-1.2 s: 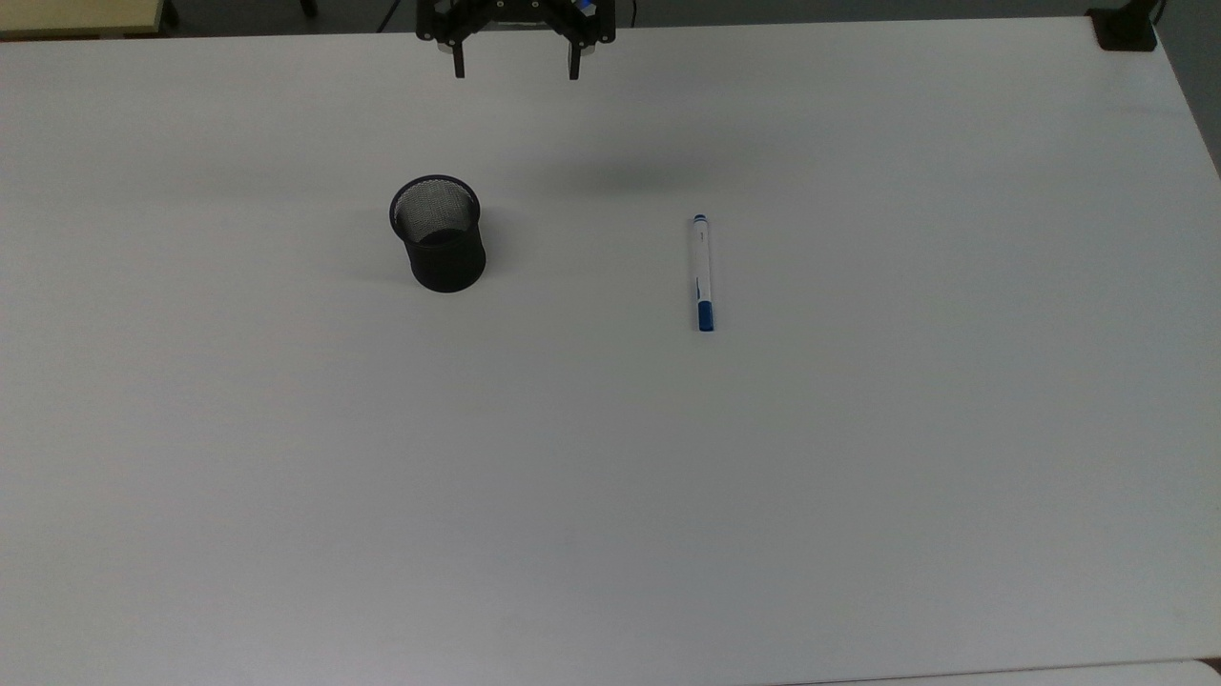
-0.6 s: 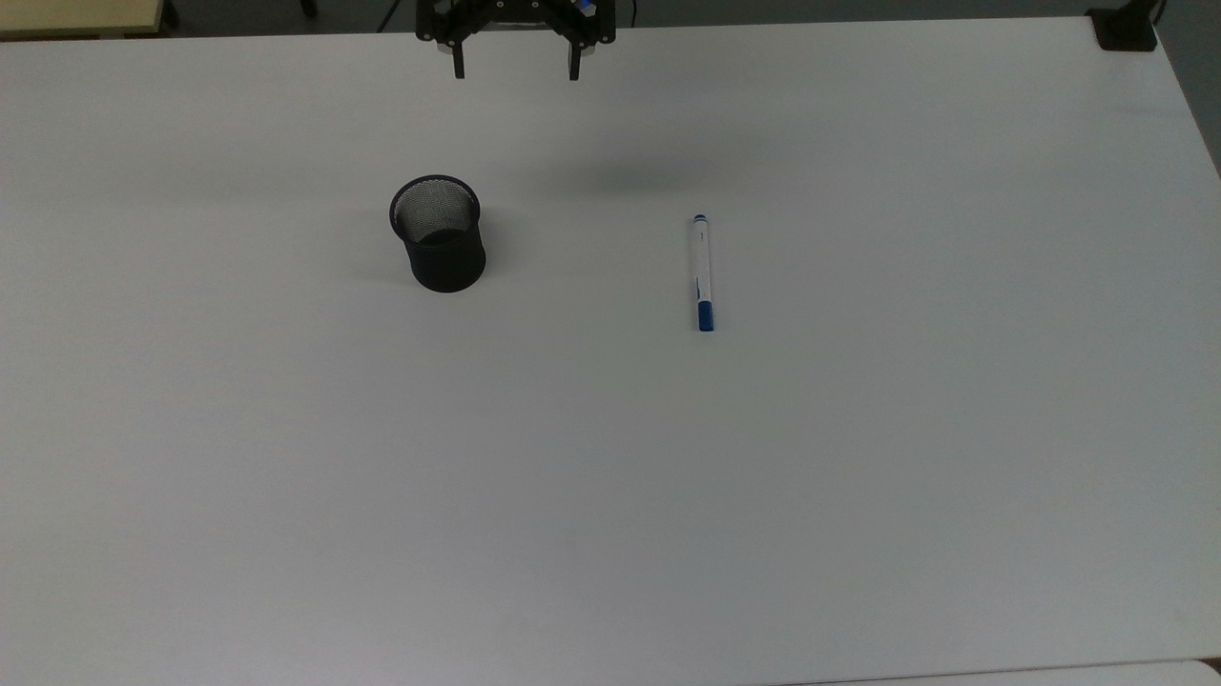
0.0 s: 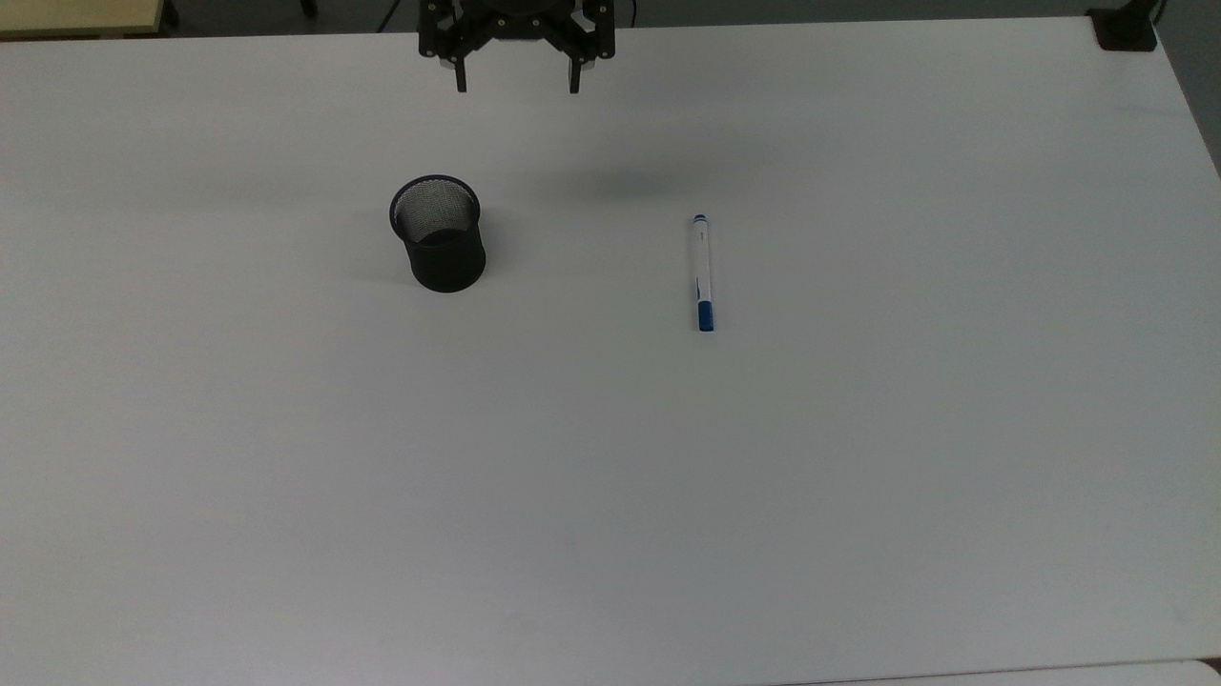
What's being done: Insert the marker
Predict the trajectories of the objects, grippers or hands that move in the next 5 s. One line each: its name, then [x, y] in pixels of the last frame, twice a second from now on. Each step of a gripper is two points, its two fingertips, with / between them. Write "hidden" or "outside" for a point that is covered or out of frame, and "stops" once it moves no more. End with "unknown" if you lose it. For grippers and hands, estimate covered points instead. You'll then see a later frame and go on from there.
white marker with blue cap: [702, 272] [702, 272] [702, 272] [702, 272] [702, 272] [694, 279] [685, 286] [573, 263] [444, 224] [390, 212] [399, 217]
black two-finger gripper: [462, 90]/[574, 91] [540, 175]/[638, 166] [618, 253]/[707, 248] [644, 285]/[730, 282] [648, 307]/[718, 309] [659, 317]/[704, 319] [669, 326]/[689, 328] [551, 298]/[574, 302] [415, 254]/[438, 258] [357, 236]/[380, 240] [367, 241]/[390, 245]

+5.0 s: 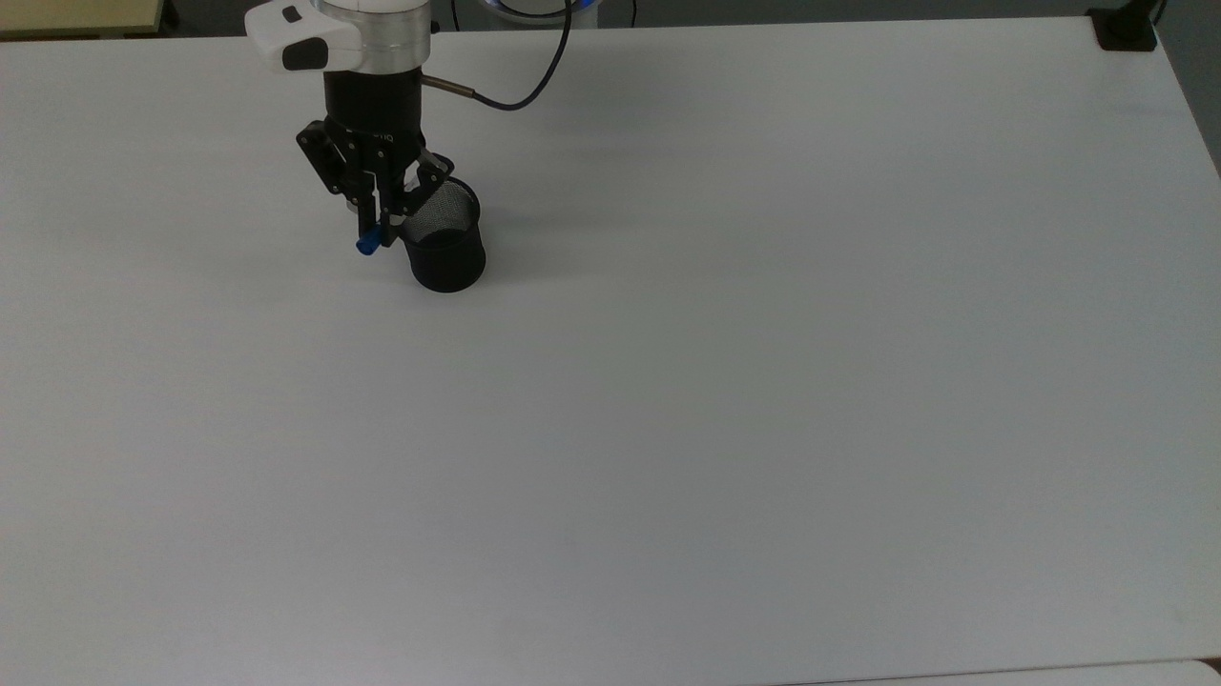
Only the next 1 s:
white marker with blue cap: [397, 215] [431, 229] [440, 234]
black two-finger gripper: [364, 240]/[387, 244] [386, 254]/[438, 262] [442, 245]/[534, 260]

